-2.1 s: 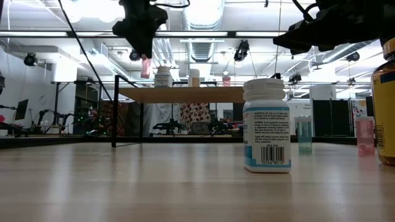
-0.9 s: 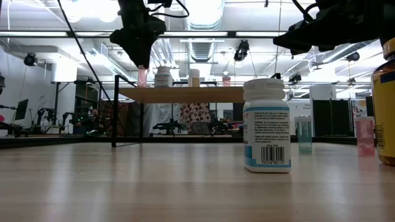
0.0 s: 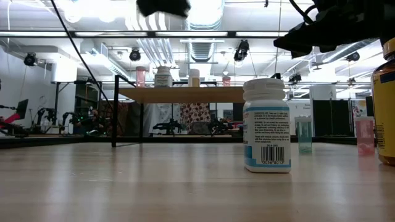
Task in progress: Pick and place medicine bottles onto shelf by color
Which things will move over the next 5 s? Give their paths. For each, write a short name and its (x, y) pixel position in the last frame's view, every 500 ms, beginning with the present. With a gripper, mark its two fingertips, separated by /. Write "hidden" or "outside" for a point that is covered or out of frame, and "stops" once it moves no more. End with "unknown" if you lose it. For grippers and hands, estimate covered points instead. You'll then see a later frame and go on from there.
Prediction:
white bottle with blue label: (267, 126) (267, 126) (267, 126) (267, 126) (267, 126) (267, 126) (267, 126) (270, 124) (278, 121) (283, 102) (262, 45)
robot's left gripper: (187, 16)/(189, 10) outside outside outside (192, 2)/outside (175, 21)/(171, 20) (152, 25)/(147, 23) (144, 24)/(139, 22) (143, 26)/(139, 24) (145, 22)/(141, 20) outside
robot's right gripper: (284, 36)/(275, 41) (280, 4)/(268, 15) (279, 29)/(261, 42) (275, 48)/(253, 68) (257, 49)/(263, 72) (271, 26)/(297, 52) (258, 71)/(288, 87) (246, 79)/(277, 94) (247, 102)/(277, 113) (256, 82)/(271, 93) (257, 14)/(253, 27)

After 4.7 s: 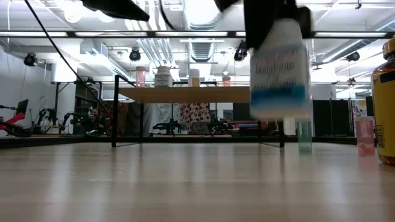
white bottle with blue label: (281, 70) (249, 28) (235, 61) (310, 122) (367, 144) (374, 147) (375, 148) (361, 148) (322, 148) (297, 147) (293, 147)
robot's left gripper: (148, 17)/(144, 14) outside outside outside outside outside outside outside outside stops
robot's right gripper: (257, 50)/(265, 64) (239, 17)/(235, 26) (230, 44)/(229, 46) (230, 43)/(230, 43) (233, 21)/(233, 21) (309, 58)/(309, 58) (394, 106)/(394, 106) outside (291, 126)/(291, 126) (304, 100)/(291, 101) (328, 145)/(279, 134)

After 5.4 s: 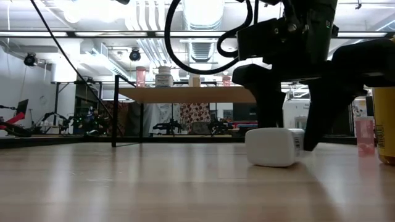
white bottle with blue label: (276, 146) (236, 144) (234, 144) (233, 144) (231, 144) (229, 142) (227, 136) (237, 138) (250, 142) (258, 145) (258, 145)
robot's left gripper: outside outside (177, 50)/(178, 45) (217, 102)/(217, 102) (226, 128)/(226, 128) (220, 135)/(220, 135) (213, 135)/(213, 135) (201, 152)/(201, 152) (207, 141)/(207, 141) (229, 107)/(233, 104) (231, 132)/(255, 136)
robot's right gripper: (302, 148)/(267, 138) (258, 114)/(241, 106) (246, 80)/(242, 80) (240, 109)/(240, 109) (235, 116)/(237, 119) (228, 113)/(238, 125) (229, 112)/(240, 129) (224, 98)/(236, 122) (230, 86)/(237, 110) (263, 55)/(254, 75) (273, 77)/(261, 89)

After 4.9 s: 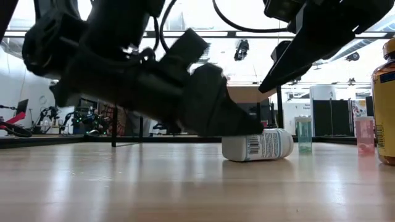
white bottle with blue label: (258, 145) (258, 145) (259, 99) (260, 53) (261, 23) (263, 18) (264, 9) (259, 2) (256, 5) (257, 6) (262, 20)
robot's left gripper: (231, 126)/(253, 128) (232, 136)/(250, 138) (229, 115)/(242, 121) (230, 27)/(245, 34) (236, 13)/(253, 20) (238, 9)/(256, 16) (239, 3)/(259, 9) outside/(251, 2) (227, 6)/(242, 14) (226, 2)/(240, 15) (212, 0)/(229, 15)
robot's right gripper: (273, 76)/(261, 89) (271, 76)/(261, 89) (266, 50)/(260, 71) (266, 1)/(265, 38) outside/(266, 29) outside/(266, 23) outside/(267, 14) outside/(263, 3) outside/(256, 6) outside/(256, 9) (264, 10)/(263, 20)

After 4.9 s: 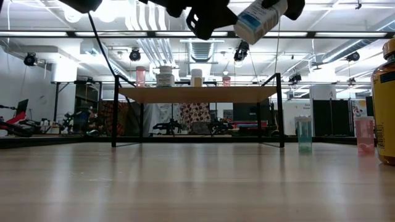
white bottle with blue label: (262, 15) (263, 40) (243, 72) (244, 73) stops
robot's left gripper: (215, 4)/(231, 19) outside outside outside outside outside outside outside outside (148, 20)/outside outside/(4, 93)
robot's right gripper: (264, 8)/(262, 19) (263, 38)/(261, 40) (245, 67)/(242, 68) (248, 74)/(244, 74) (246, 73)/(241, 74) (246, 71)/(239, 72) (245, 64)/(239, 65) (247, 26)/(244, 31) (238, 14)/(238, 14) (250, 39)/(250, 39) (253, 46)/(253, 46)

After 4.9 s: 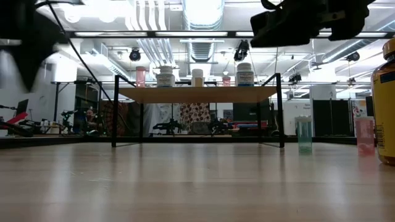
orange translucent pill vial: hidden hidden hidden hidden (1, 102) (98, 51) (178, 34) (176, 51) (173, 62) (169, 73) (169, 75)
robot's left gripper: outside/(28, 88) outside/(0, 108) outside outside outside (107, 51)/(106, 41) (177, 34)/(181, 30) (171, 52)/(176, 50) (169, 67)/(175, 65) (165, 73)/(171, 72) (165, 75)/(170, 75)
robot's right gripper: (252, 43)/(252, 43) (255, 50)/(255, 50) (256, 51)/(256, 51) (257, 54)/(257, 54) (262, 58)/(262, 58) (264, 59)/(264, 59) stops

